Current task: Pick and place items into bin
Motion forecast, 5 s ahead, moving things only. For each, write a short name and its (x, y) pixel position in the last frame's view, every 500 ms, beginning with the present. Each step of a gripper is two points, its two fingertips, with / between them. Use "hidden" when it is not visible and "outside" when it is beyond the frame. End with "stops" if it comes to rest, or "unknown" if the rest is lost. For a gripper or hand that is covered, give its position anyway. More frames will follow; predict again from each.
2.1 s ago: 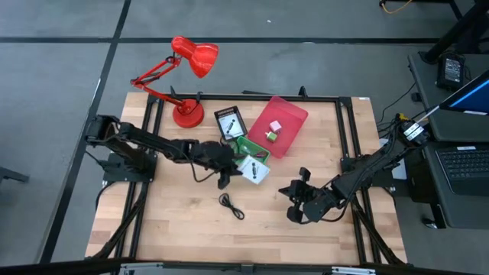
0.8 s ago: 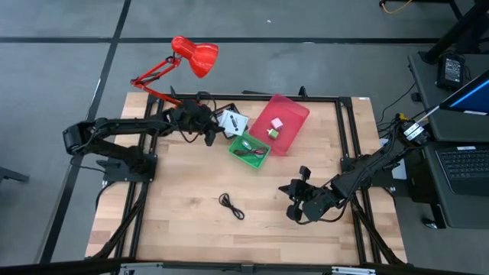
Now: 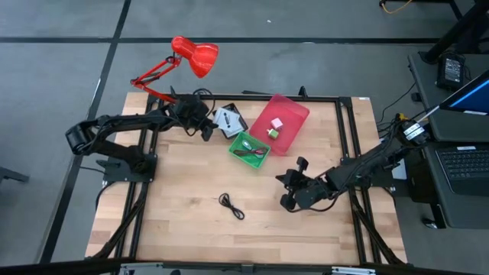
robot's left gripper: (217, 125)/(218, 126) (216, 123)/(217, 124) (217, 124)/(218, 126) (216, 120)/(218, 123) (215, 114)/(217, 117) (212, 110)/(215, 113) (212, 123)/(213, 126) (214, 127)/(214, 127) (212, 135)/(212, 135) (213, 131)/(213, 131) (212, 128)/(212, 128)

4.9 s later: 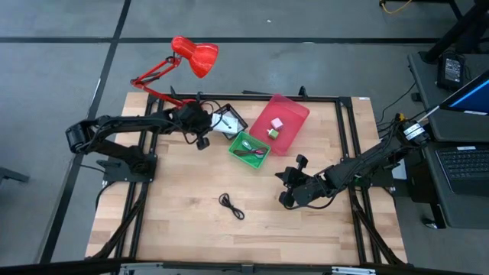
white product box: (225, 124) (225, 122) (225, 122) (225, 122) (226, 121) (228, 119) (229, 118) (230, 117) (230, 117) (231, 117) (235, 119)
robot's left gripper: (213, 130)/(213, 130) (216, 125)/(216, 125) (210, 129)/(210, 129) (211, 130)/(211, 130) (211, 128)/(211, 128) (215, 121)/(215, 121) (215, 116)/(215, 116) (214, 116)/(214, 116) (216, 119)/(216, 119) (218, 115)/(218, 115) (220, 112)/(220, 112)

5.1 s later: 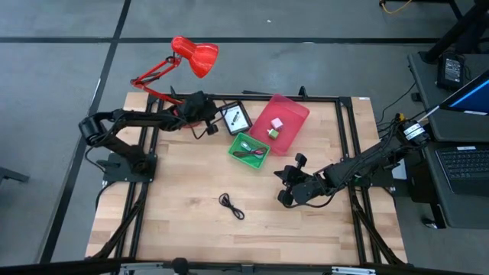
robot's left gripper: (220, 111)/(220, 111) (222, 119)/(222, 119) (219, 149)/(219, 149) (223, 173)/(223, 174) (230, 192)/(230, 192) (233, 203)/(231, 209) (233, 204)/(230, 213) (230, 203)/(228, 209) (225, 204)/(225, 206) (226, 199)/(225, 200) (231, 202)/(231, 204)
robot's right gripper: (275, 173)/(275, 173) (275, 173)/(275, 173) (274, 173)/(274, 173) (272, 174)/(272, 174) (270, 174)/(270, 174) (270, 176)/(270, 176) (269, 178)/(269, 178) (267, 179)/(267, 179) stops

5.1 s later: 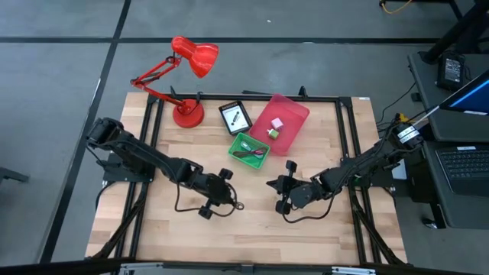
coiled black cable: (231, 201) (226, 183) (221, 168) (217, 161) (226, 150) (238, 146) (244, 148) (248, 150) stops
robot's left gripper: (232, 202)/(231, 203) (230, 189)/(229, 191) (226, 170)/(225, 171) (224, 162)/(224, 163) (228, 147)/(228, 148) (241, 145)/(241, 146) (243, 147)/(243, 148) (247, 149)/(246, 150) (247, 152)/(247, 154) (250, 148)/(249, 153) (246, 145)/(246, 146)

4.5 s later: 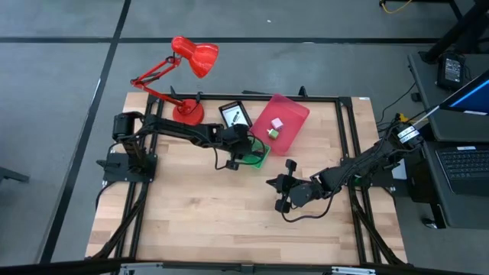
robot's left gripper: (250, 148)/(249, 153) (246, 145)/(246, 146) (229, 152)/(229, 152) (206, 146)/(206, 146) (191, 141)/(191, 141) (193, 140)/(193, 141) (192, 138)/(193, 138) (191, 134)/(191, 134) stops
robot's right gripper: (267, 182)/(267, 182) (267, 182)/(267, 182) (267, 183)/(267, 183) (266, 180)/(266, 180) (262, 170)/(262, 170) (280, 156)/(280, 156) (284, 159)/(284, 159) (306, 153)/(306, 153) (308, 159)/(308, 159) (308, 159)/(308, 159) (308, 167)/(308, 167)

